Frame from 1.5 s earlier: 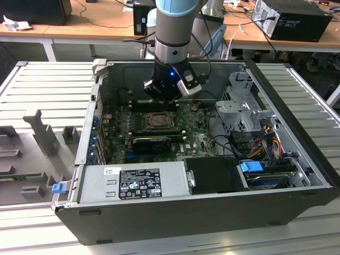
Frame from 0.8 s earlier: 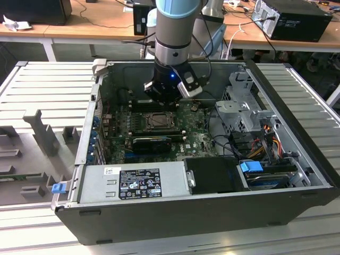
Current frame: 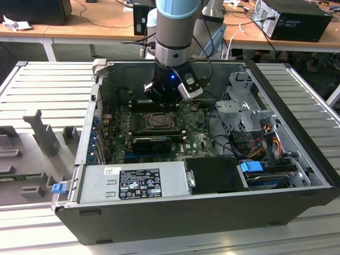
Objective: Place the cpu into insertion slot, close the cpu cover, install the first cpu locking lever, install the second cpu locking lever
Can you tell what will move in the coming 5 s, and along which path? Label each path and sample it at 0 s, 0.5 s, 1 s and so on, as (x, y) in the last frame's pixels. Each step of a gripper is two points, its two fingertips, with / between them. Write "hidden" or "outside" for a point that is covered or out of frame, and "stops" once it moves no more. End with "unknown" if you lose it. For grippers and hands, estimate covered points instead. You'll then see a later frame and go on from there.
gripper: (165, 112)/(165, 112) (166, 109)/(166, 109) (166, 110)/(166, 110) (166, 109)/(166, 109) (166, 108)/(166, 108) (167, 111)/(167, 111) (167, 111)/(167, 111) (167, 112)/(167, 112) (168, 114)/(167, 114) (168, 116)/(168, 116) (168, 118)/(168, 118)

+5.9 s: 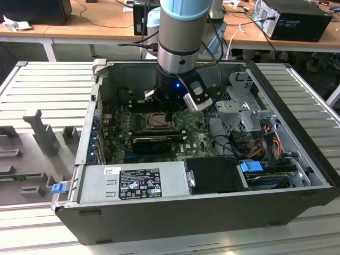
gripper: (168, 119)/(168, 119) (167, 119)/(166, 119) (160, 122)/(160, 122) (157, 126)/(156, 126) (154, 128)/(154, 128) (150, 128)/(150, 128) (150, 128)/(150, 128) (149, 128)/(149, 128) (149, 128)/(149, 128) (147, 130)/(147, 130) (147, 130)/(147, 130)

